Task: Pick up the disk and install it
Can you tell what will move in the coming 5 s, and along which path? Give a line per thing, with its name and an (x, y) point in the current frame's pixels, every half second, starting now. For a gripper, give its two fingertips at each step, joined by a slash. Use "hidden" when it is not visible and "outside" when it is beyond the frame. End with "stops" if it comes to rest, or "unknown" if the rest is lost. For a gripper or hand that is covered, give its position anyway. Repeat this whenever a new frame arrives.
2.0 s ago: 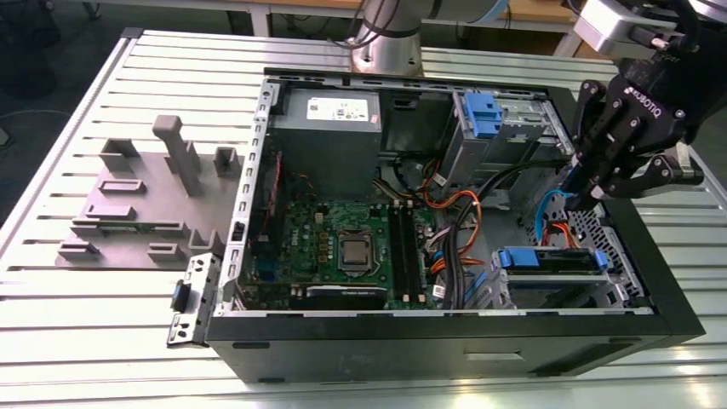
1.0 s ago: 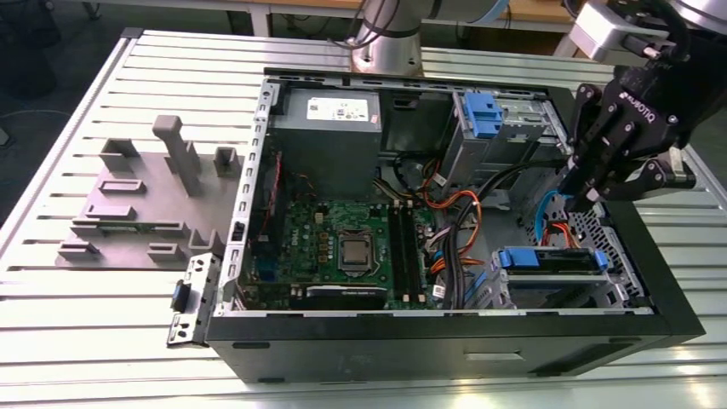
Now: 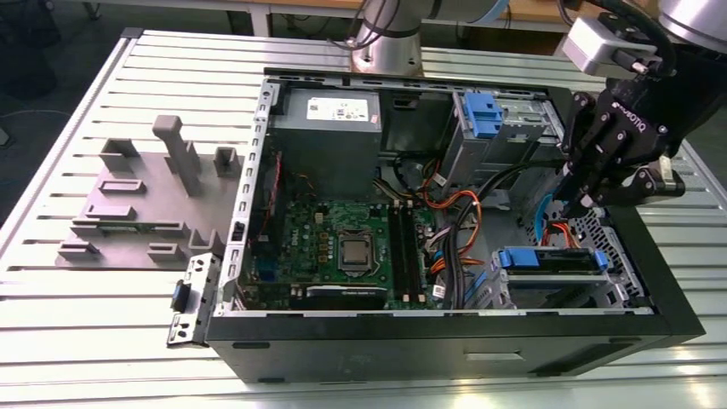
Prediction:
gripper: (563, 198)/(572, 214) (564, 203)/(570, 211) (566, 206)/(568, 210) (567, 210)/(569, 215) (564, 213)/(567, 218) (560, 217)/(563, 222) (560, 223)/(562, 228) (560, 227)/(563, 232) (561, 229)/(563, 234) (562, 239)/(565, 244) (561, 243)/(564, 248)

